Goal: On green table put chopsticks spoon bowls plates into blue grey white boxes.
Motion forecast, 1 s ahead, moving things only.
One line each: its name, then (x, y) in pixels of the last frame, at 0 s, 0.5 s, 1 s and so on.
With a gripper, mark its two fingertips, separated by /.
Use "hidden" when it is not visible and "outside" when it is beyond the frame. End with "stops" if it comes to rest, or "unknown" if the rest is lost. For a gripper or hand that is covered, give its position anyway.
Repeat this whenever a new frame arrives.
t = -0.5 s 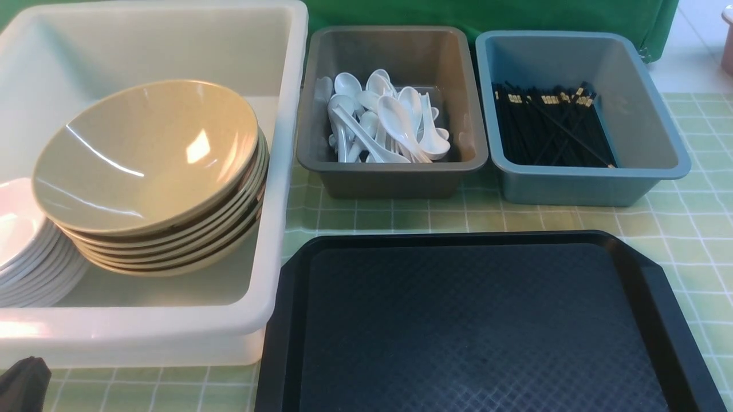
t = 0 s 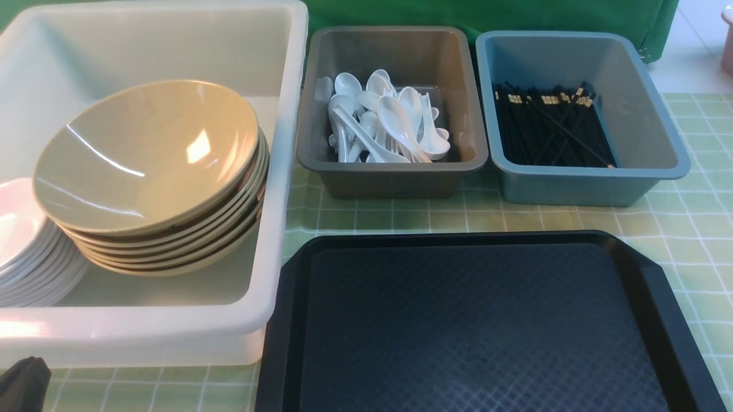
robot's left gripper: (36, 371)/(36, 371) (50, 371)/(51, 371) (50, 371)/(51, 371)

